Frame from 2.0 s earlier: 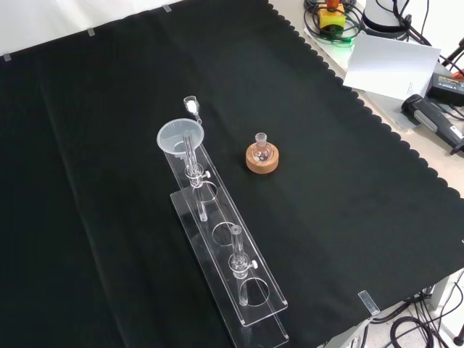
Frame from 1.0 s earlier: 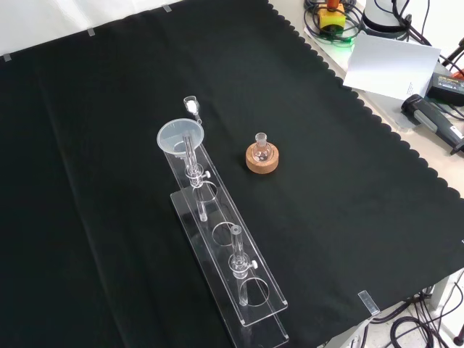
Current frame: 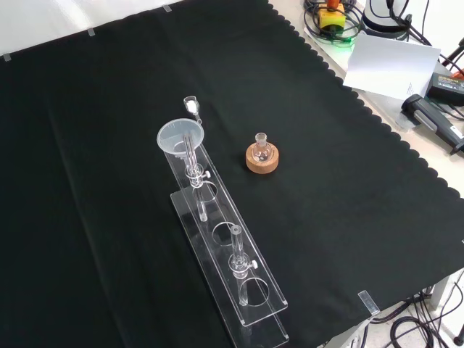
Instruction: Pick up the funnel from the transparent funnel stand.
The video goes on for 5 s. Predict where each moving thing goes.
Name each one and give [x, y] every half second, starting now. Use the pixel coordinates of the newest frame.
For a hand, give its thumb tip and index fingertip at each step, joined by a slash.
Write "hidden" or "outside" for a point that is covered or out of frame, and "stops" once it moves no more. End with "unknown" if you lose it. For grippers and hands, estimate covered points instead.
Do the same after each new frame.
white five-fingered robot hand: outside [234, 15]/[149, 1] [236, 44]/[147, 33] [233, 66]/[146, 57] [231, 87]/[144, 82] [230, 109]/[144, 107] [230, 125]/[147, 125] [227, 135]/[146, 135] [222, 143]/[143, 142] [218, 149]/[140, 147] [215, 149]/[138, 146]

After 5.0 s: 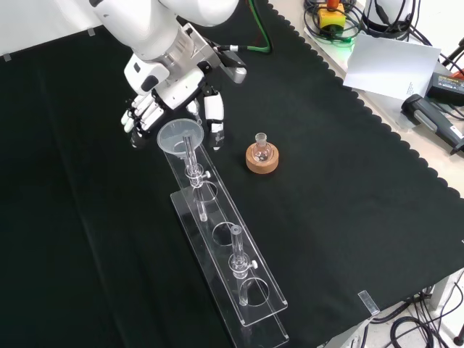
translucent plastic funnel: [181, 140] [181, 140] [181, 140] [179, 140] [179, 140] [178, 140] [173, 139] [171, 141] [173, 141] stops
white five-fingered robot hand: [215, 149]/[138, 146] [213, 150]/[137, 147] [213, 154]/[137, 151] [208, 153]/[135, 150] [206, 150]/[139, 148] [204, 152]/[145, 151] [199, 143]/[144, 144] [197, 141]/[143, 141] [199, 144]/[135, 141] [199, 145]/[129, 141] [198, 145]/[127, 143]

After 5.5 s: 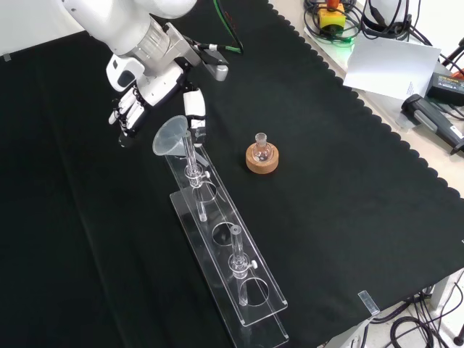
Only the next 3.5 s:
translucent plastic funnel: [175, 139] [172, 137] [168, 132] [173, 113] [175, 113] [179, 101] [182, 74] [183, 51]
white five-fingered robot hand: [197, 146]/[125, 145] [194, 144]/[132, 145] [194, 138]/[142, 141] [194, 123]/[144, 118] [194, 125]/[141, 115] [197, 115]/[144, 102] [199, 88]/[146, 76] [200, 65]/[146, 53]

